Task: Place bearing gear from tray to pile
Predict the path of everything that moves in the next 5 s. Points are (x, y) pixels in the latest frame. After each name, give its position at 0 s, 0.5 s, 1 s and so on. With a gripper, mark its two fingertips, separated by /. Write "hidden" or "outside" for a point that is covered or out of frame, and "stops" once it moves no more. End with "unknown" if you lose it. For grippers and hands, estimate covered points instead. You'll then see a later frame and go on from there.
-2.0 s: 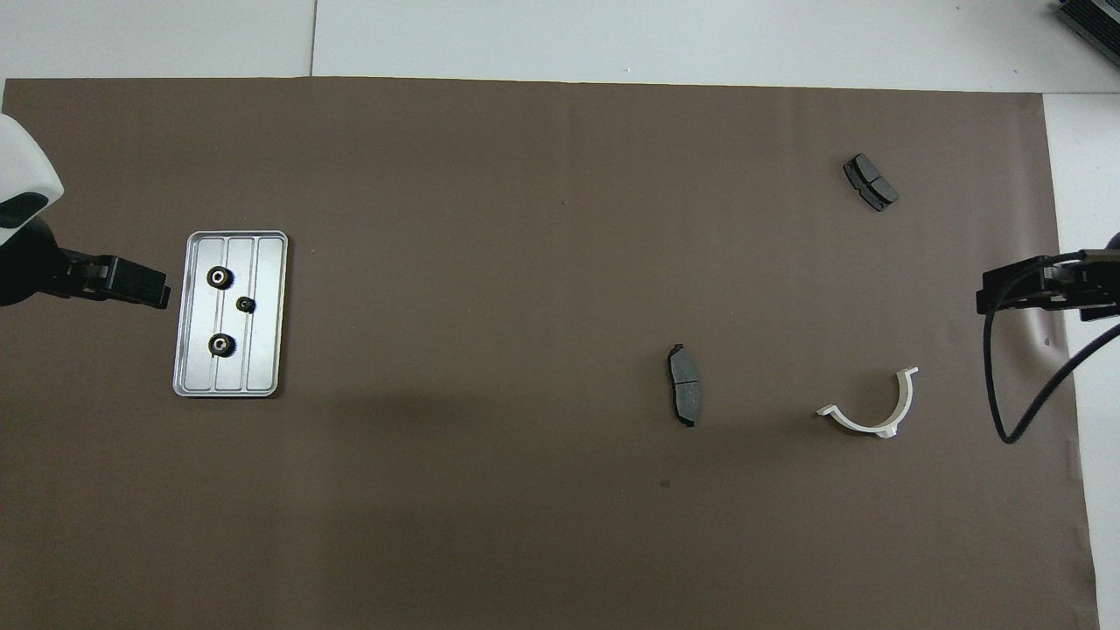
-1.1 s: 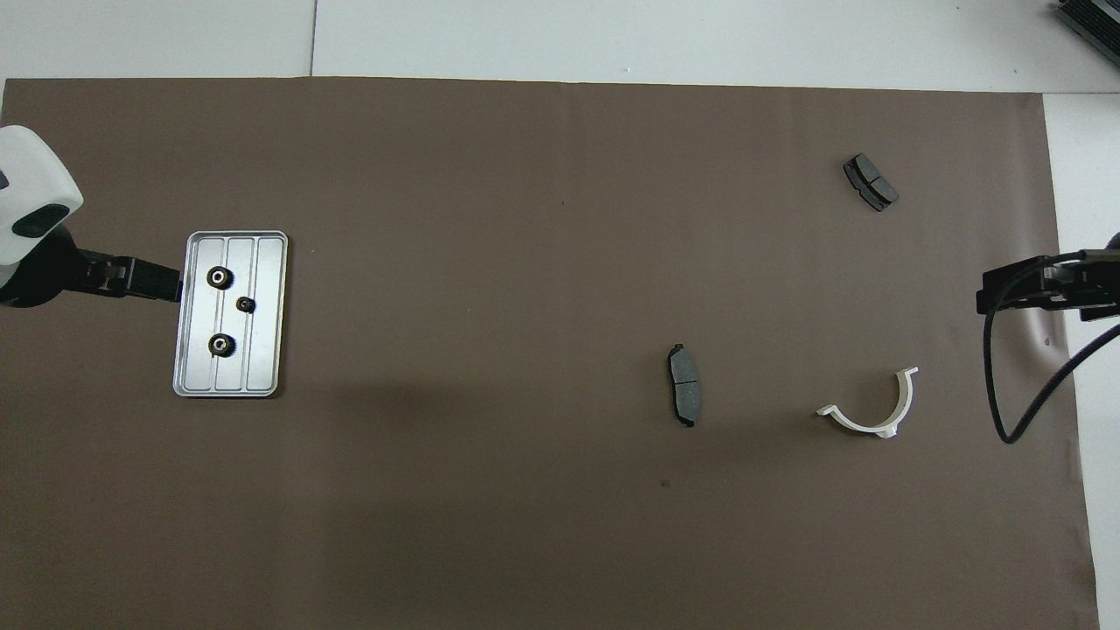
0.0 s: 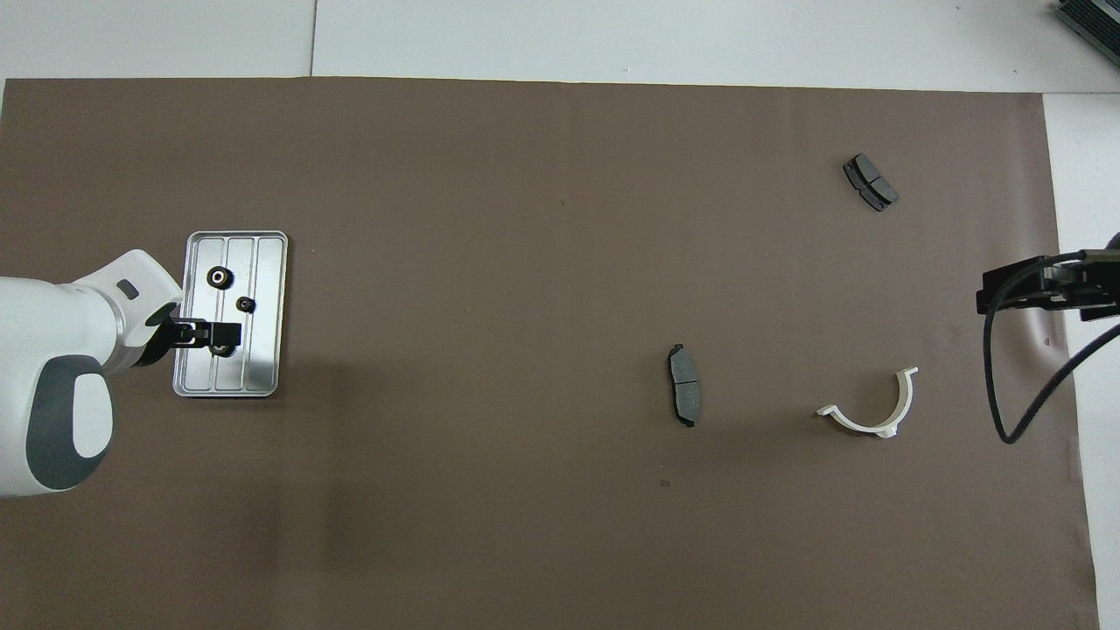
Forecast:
black bearing gear: (222, 345) (222, 345) (222, 345) (217, 329) (219, 311) hidden hidden hidden hidden hidden (560, 247)
robot's left gripper: (231, 330)/(163, 329) (244, 334)/(189, 334) (238, 339)/(197, 339) (226, 336)/(202, 337) (264, 279)/(239, 277) (400, 281)/(376, 277) (517, 268)/(494, 268) (547, 246)/(525, 248) (569, 225)/(547, 229) (593, 230)/(542, 240) (537, 228)/(476, 238)
robot's right gripper: (1085, 308)/(987, 301) (1085, 308)/(987, 301) (1085, 308)/(987, 301) (1085, 308)/(987, 301) (1085, 308)/(987, 301) (1085, 308)/(987, 301) (1085, 308)/(987, 301) (1085, 308)/(987, 301) (1085, 308)/(987, 301) (1073, 311)/(979, 302) (1023, 274)/(933, 270)

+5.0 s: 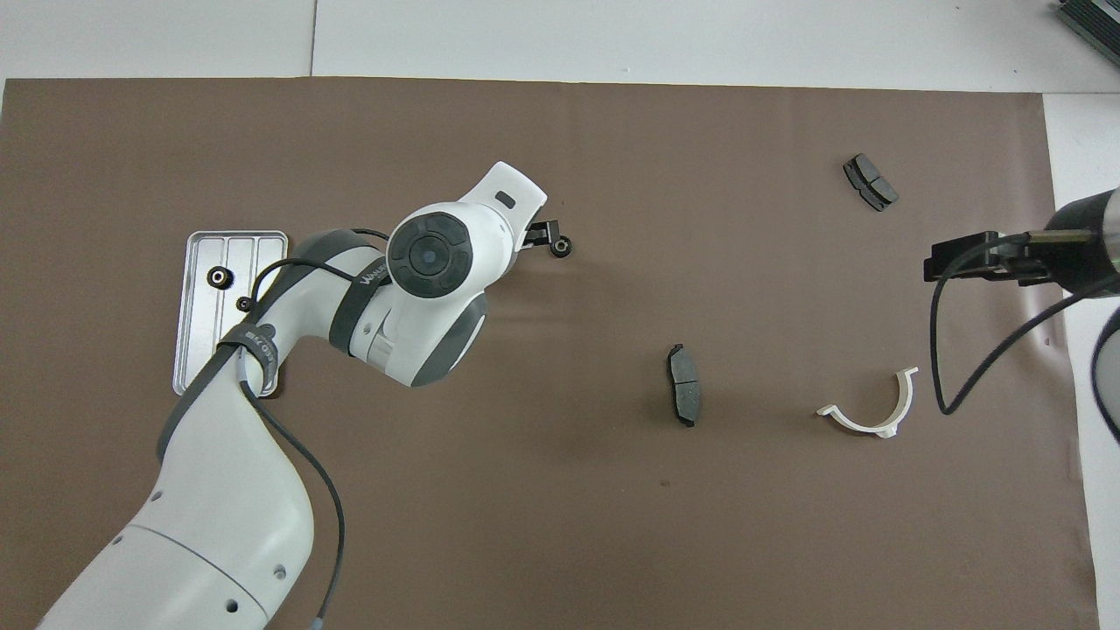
black bearing gear: (219, 277) hidden (219, 277) (219, 277) (219, 277) (216, 276) (219, 265) (245, 236) hidden hidden hidden
robot's left gripper: (539, 229)/(478, 238) (392, 239)/(326, 239) (268, 248)/(198, 244) (238, 253)/(173, 254) (245, 264)/(186, 267) (235, 270)/(201, 272) (217, 261)/(194, 262) (285, 219)/(261, 217) (353, 191)/(329, 190) (458, 188)/(435, 191) (552, 199)/(530, 204)
robot's right gripper: (1025, 275)/(936, 270) (788, 212)/(714, 210) (627, 208)/(564, 217) (592, 226)/(534, 241) (588, 236)/(546, 249) (580, 240)/(550, 250) (580, 240)/(550, 250) (578, 240)/(550, 249) (574, 241)/(554, 248) (692, 198)/(668, 204) (814, 265)/(791, 270)

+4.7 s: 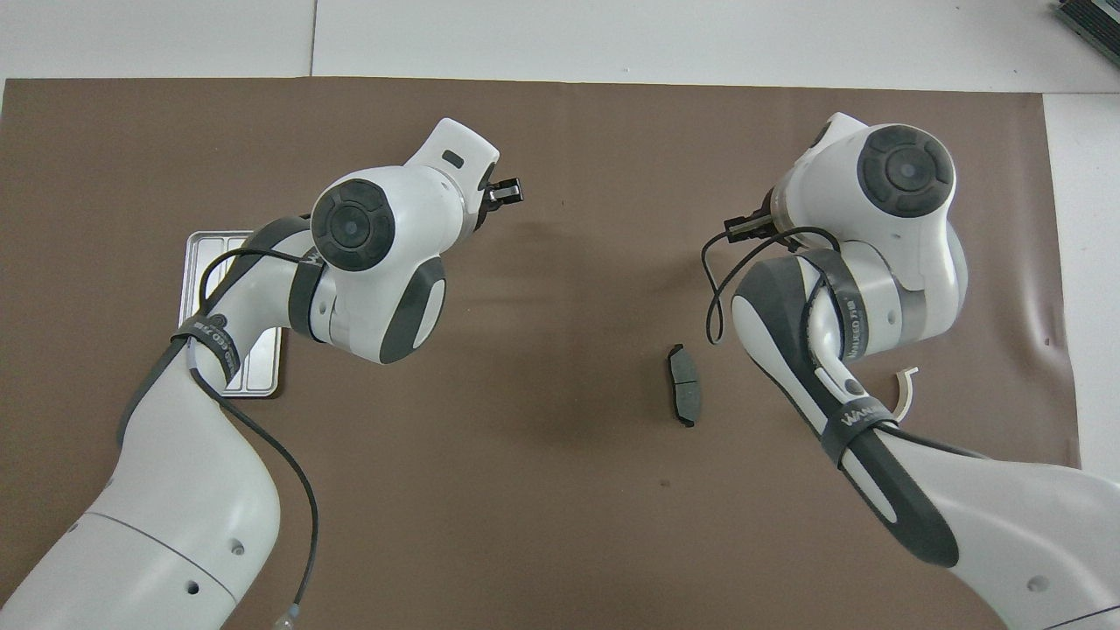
robot's left gripper: (501, 189)/(479, 195) (562, 192)/(540, 198) (585, 202)/(564, 209) (612, 209)/(553, 226) (517, 199)/(456, 213) (374, 233)/(307, 238) (267, 256)/(197, 257) (250, 278)/(185, 279) (257, 293)/(214, 294) (251, 297)/(224, 297) (247, 281)/(232, 281)
robot's right gripper: (771, 220)/(747, 227) (832, 283)/(810, 288) (872, 284)/(851, 288) (882, 266)/(826, 278) (784, 219)/(720, 227) (645, 205)/(585, 213) (606, 205)/(549, 220) (596, 211)/(561, 221) (593, 216)/(561, 225) (591, 218)/(570, 223) (692, 203)/(670, 208)

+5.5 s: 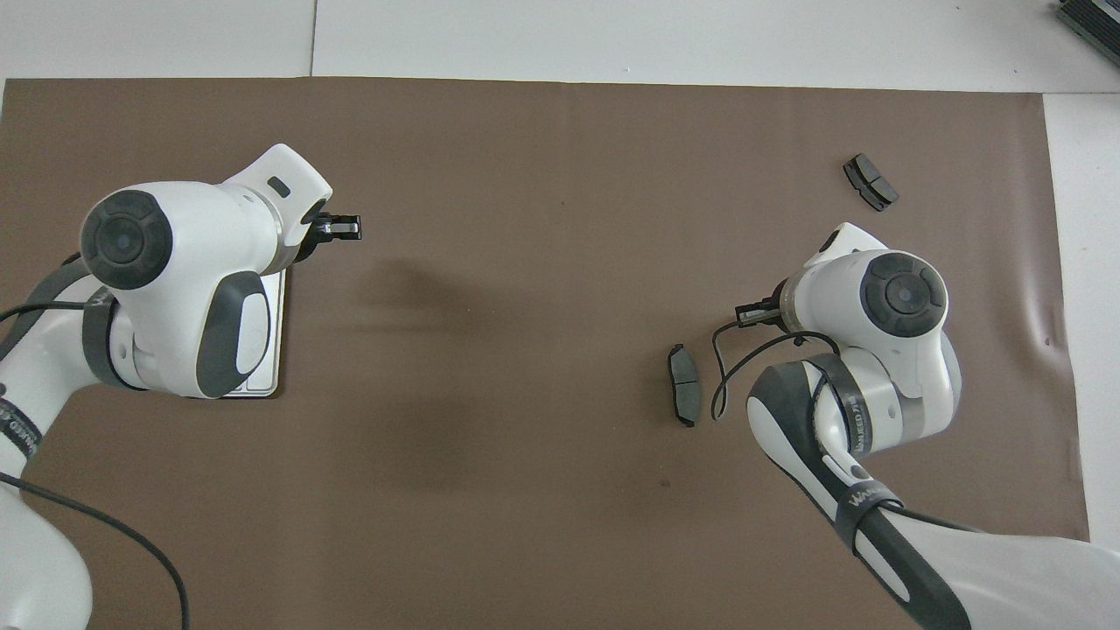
robot's left gripper: (342, 222)/(325, 222) (478, 203)/(463, 205) (570, 203)/(555, 206) (615, 212)/(582, 217) (597, 222)/(537, 233) (469, 242)/(405, 248) (330, 269)/(256, 267) (211, 272)/(124, 268) (168, 244)/(73, 241) (168, 284)/(76, 282) (158, 294)/(64, 290)
robot's right gripper: (779, 303)/(756, 307) (795, 331)/(773, 335) (827, 299)/(766, 309) (817, 236)/(751, 241) (767, 185)/(703, 187) (636, 215)/(576, 226) (611, 223)/(562, 236) (604, 236)/(578, 243) (601, 238)/(576, 245) (598, 241)/(575, 248) (598, 243)/(584, 247)

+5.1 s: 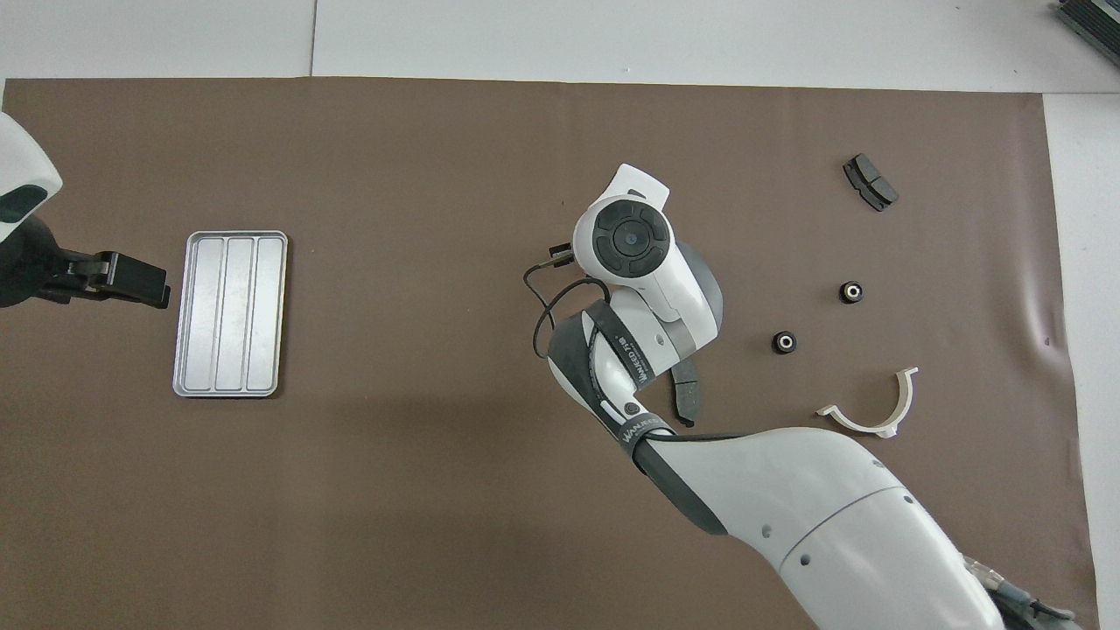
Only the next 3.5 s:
robot's right gripper: (602, 241)/(588, 245) (748, 202)/(732, 206) (793, 242)/(779, 244) (808, 237)/(767, 243) (932, 233)/(860, 228) (1031, 287)/(950, 271) (1105, 292)/(1009, 284) (1101, 307)/(1004, 299)

